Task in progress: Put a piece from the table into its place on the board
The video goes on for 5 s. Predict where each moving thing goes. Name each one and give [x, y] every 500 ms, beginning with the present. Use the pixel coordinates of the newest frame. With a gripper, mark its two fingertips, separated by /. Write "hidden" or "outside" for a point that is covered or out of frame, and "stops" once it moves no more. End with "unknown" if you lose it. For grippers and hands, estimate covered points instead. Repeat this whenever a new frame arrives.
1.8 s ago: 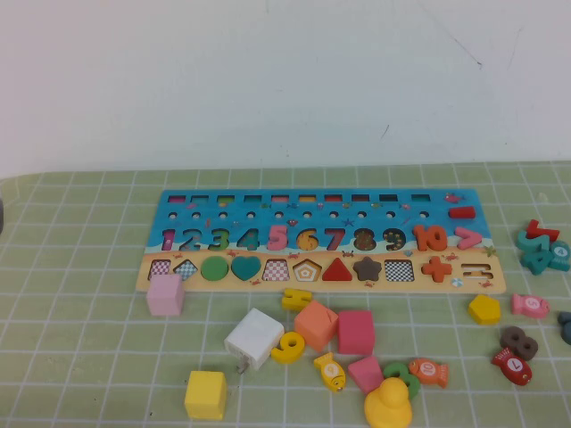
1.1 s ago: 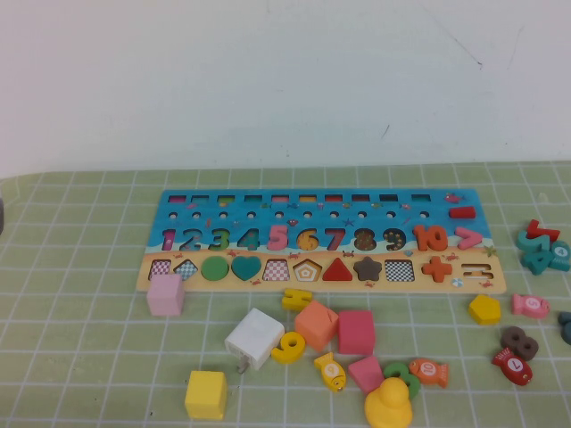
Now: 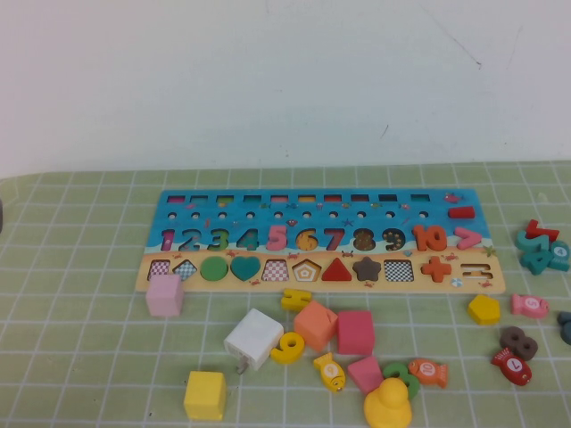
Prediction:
white charger plug: [254, 340] [254, 340] [254, 340] [254, 340] [254, 339] [242, 333] [228, 327] stops
robot's left gripper: outside outside [124, 273]/[124, 273] [293, 359]/[293, 359] [293, 358]/[294, 360] [273, 340]/[300, 374] [252, 325]/[275, 360] [270, 320]/[288, 354] [275, 324]/[292, 358] [278, 331]/[285, 352] [267, 318]/[259, 339]

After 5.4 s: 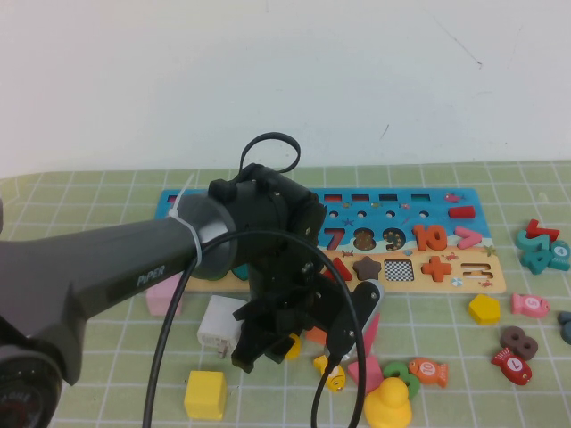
yellow number six: [285, 346] [286, 342] [286, 339] [285, 338] [285, 338] [285, 338] [285, 338] [284, 337] [284, 336] [287, 321] hidden
robot's left gripper: [289, 336]/[278, 355] [294, 339]/[284, 359] [286, 328]/[280, 354] [292, 278]/[305, 318] [271, 312]/[307, 337] [265, 312]/[303, 332] [263, 333]/[303, 349] [265, 333]/[305, 348] [268, 330]/[296, 342] [280, 290]/[304, 309] [291, 233]/[302, 259]

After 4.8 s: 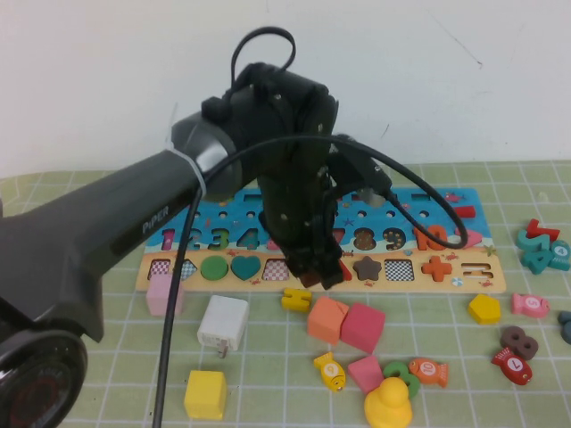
robot's left gripper: [292, 252]/[308, 275] [293, 196]/[302, 223] [298, 162]/[306, 189] [286, 187]/[290, 213] [316, 223]/[311, 249] [309, 225]/[304, 250] [308, 213]/[303, 249] [307, 186]/[307, 214] [289, 145]/[289, 145] [216, 226]/[216, 226] [109, 335]/[109, 335]

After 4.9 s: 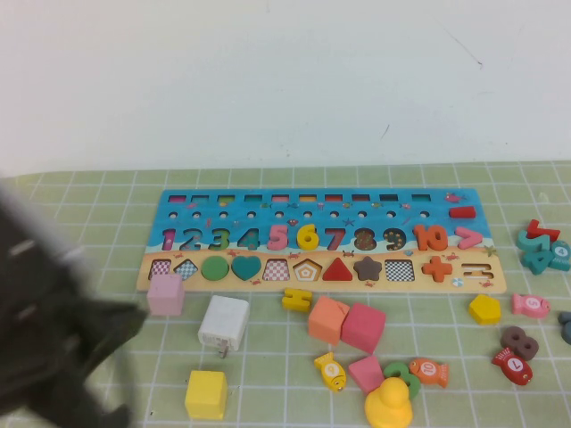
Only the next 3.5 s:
robot's left gripper: [133, 317]/[133, 317] outside outside outside outside stops

